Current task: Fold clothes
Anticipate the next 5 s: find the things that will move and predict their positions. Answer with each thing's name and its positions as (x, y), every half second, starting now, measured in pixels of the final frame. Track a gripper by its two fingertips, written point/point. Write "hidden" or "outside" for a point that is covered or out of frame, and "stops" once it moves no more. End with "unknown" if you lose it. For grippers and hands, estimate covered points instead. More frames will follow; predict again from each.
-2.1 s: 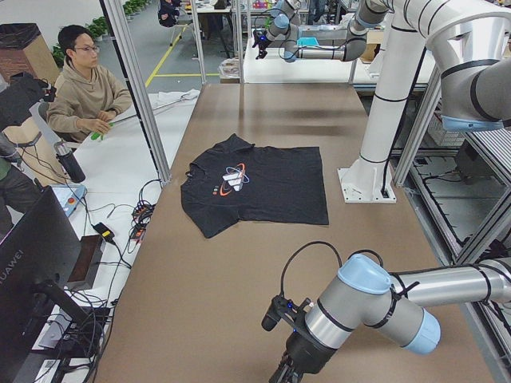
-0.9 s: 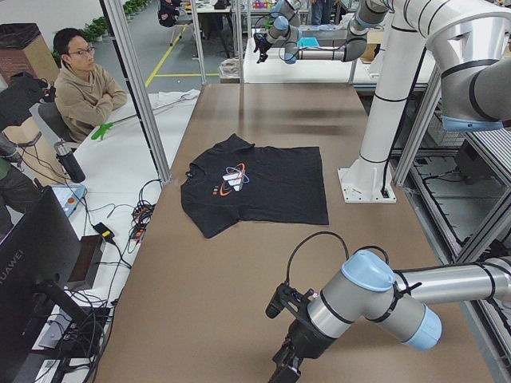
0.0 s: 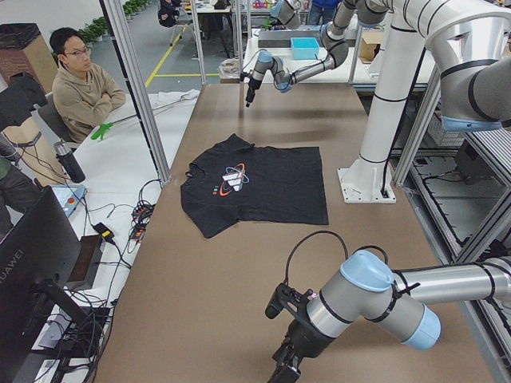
right gripper: (246, 106)/(249, 106) (242, 115)/(245, 116) (238, 125)/(240, 125) (233, 134)/(236, 135) (232, 134)/(234, 134) (231, 133)/(233, 133) (233, 139)/(235, 140) (235, 146)/(237, 147) (234, 150)/(237, 151) (232, 153)/(236, 153) (230, 155)/(234, 156)

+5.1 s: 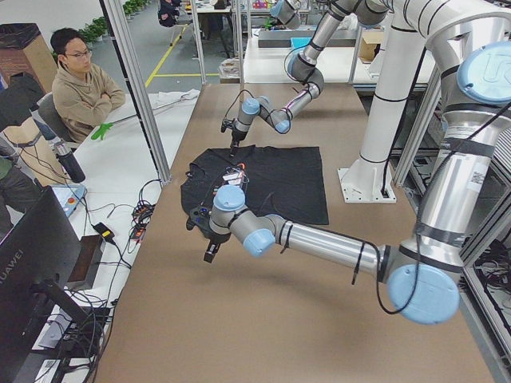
left gripper: (204, 260)/(210, 263) (202, 252)/(208, 254) (200, 243)/(206, 246) (198, 236)/(204, 239) (199, 234)/(203, 236) (202, 225)/(204, 226) (207, 203)/(210, 204) (213, 199)/(216, 201) (218, 196)/(223, 197) (228, 195)/(234, 197) (242, 198)/(248, 199)
right gripper: (230, 156)/(234, 156) (231, 155)/(235, 156) (232, 155)/(236, 156) (232, 155)/(236, 156) (233, 154)/(237, 155) (234, 153)/(238, 154) (237, 151)/(241, 151) (238, 150)/(242, 151) (239, 150)/(243, 150) (252, 150)/(256, 150) (277, 150)/(281, 151)

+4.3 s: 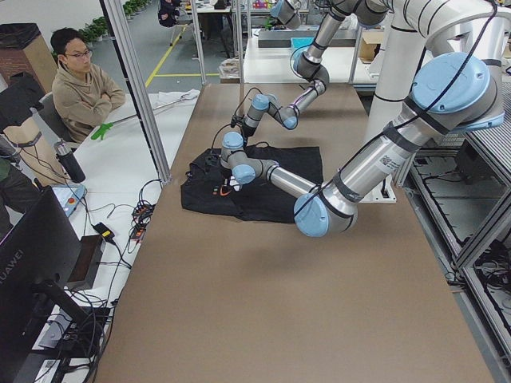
left gripper: (221, 194)/(227, 195) (235, 196)/(241, 198) (249, 199)/(255, 201) (263, 202)/(270, 203) (264, 202)/(271, 204) (264, 203)/(271, 205) (271, 205)/(278, 207) (294, 212)/(299, 213) (316, 218)/(320, 219) (327, 220)/(331, 222) (328, 219)/(331, 220)
right gripper: (240, 149)/(244, 150) (265, 150)/(269, 151) (290, 151)/(294, 152) (315, 152)/(319, 152) (317, 151)/(321, 152) (318, 150)/(320, 151) (318, 149)/(320, 150) stops

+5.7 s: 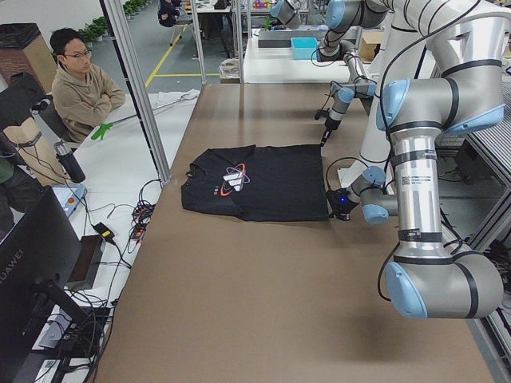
black t-shirt: (256, 183) (253, 182) (247, 181) (238, 181) (231, 180) (229, 181) (227, 181) stops
left gripper: (328, 217)/(331, 218) (317, 204)/(319, 205) (296, 196)/(298, 197) (255, 194)/(257, 195) (227, 195)/(229, 196) (214, 200)/(216, 201) (202, 206)/(204, 206) (200, 211)/(202, 212) (197, 213)/(203, 214) stops
right gripper: (320, 145)/(323, 146) (308, 138)/(310, 139) (289, 131)/(292, 132) (258, 125)/(261, 126) (237, 124)/(239, 125) (227, 129)/(230, 130) (219, 134)/(221, 135) (217, 136)/(220, 137) (220, 137)/(223, 138) (226, 138)/(229, 139) (239, 141)/(242, 141)

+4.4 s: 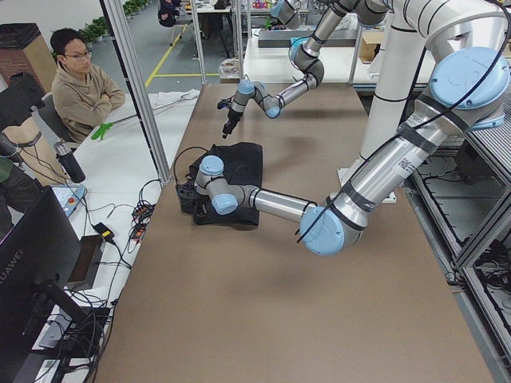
black t-shirt: (225, 184) (225, 184) (225, 184) (225, 184) (225, 184) (228, 183) (241, 182) (264, 179) (286, 175) stops
left gripper: (196, 214)/(204, 215) (196, 213)/(204, 214) (196, 212)/(204, 213) (196, 209)/(204, 211) (197, 207)/(205, 209) (197, 207)/(205, 208) (198, 206)/(206, 208) (204, 201)/(212, 201) (209, 195)/(218, 193) (238, 202)/(246, 202) (267, 210)/(274, 210)
right gripper: (223, 137)/(226, 138) (236, 140)/(239, 141) (248, 142)/(252, 143) (253, 145)/(256, 146) (256, 148)/(259, 149) (264, 146)/(267, 147) (285, 143)/(288, 143) (306, 140)/(310, 139) (326, 137)/(332, 134) (314, 139)/(320, 138) (301, 141)/(307, 141)

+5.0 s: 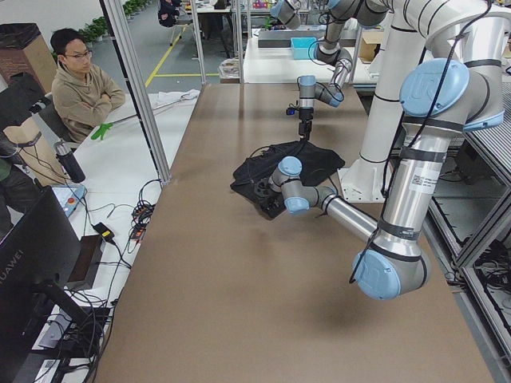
black t-shirt: (287, 175) (285, 175) (284, 175) (283, 176) (272, 178) (261, 181) (252, 183) stops
left gripper: (267, 210)/(274, 210) (267, 211)/(273, 211) (267, 212)/(271, 212) (267, 213)/(270, 214) (243, 203)/(246, 204) (217, 193)/(220, 194) (200, 189)/(205, 188) (204, 197)/(212, 191) (206, 200)/(214, 193) stops
right gripper: (301, 141)/(307, 141) (300, 142)/(306, 142) (298, 143)/(304, 143) (297, 144)/(303, 144) (295, 143)/(301, 143) (293, 143)/(299, 142) (290, 143)/(296, 142) (289, 149)/(296, 147) (295, 160)/(301, 159) (299, 169)/(305, 168) (302, 169)/(306, 168)

